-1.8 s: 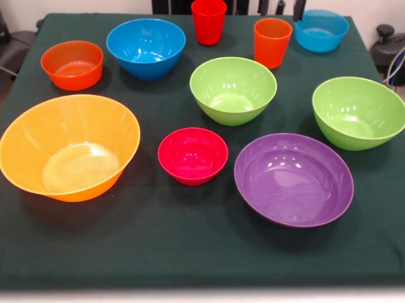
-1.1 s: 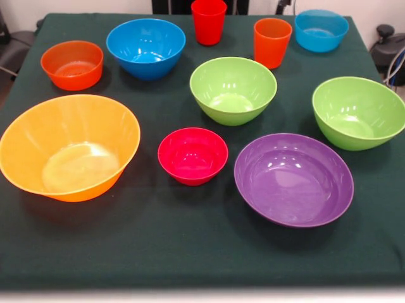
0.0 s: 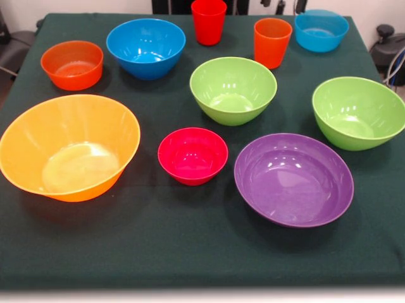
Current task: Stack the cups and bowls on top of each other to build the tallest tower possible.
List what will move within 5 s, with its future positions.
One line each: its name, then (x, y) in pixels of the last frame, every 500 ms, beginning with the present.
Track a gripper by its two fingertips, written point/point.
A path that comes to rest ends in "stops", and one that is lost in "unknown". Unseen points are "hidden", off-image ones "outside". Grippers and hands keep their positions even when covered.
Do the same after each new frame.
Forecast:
robot gripper: (266, 6)/(299, 13) (269, 20)/(302, 27) (259, 41)/(291, 49) (259, 42)/(291, 50) (260, 40)/(291, 48) (264, 32)/(296, 40) (278, 26)/(310, 33) (284, 25)/(315, 32) (274, 22)/(305, 30) (272, 21)/(301, 29) (279, 20)/(309, 28)

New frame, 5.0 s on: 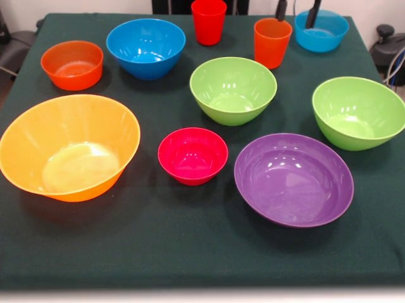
robot gripper: (279, 20)/(309, 28) (277, 24)/(305, 32) (272, 29)/(298, 37) (267, 32)/(293, 41) (269, 28)/(295, 37) (271, 25)/(298, 34) (271, 27)/(297, 36) (269, 31)/(296, 40) (269, 37)/(287, 43) (269, 41)/(280, 44) (270, 42)/(277, 44)

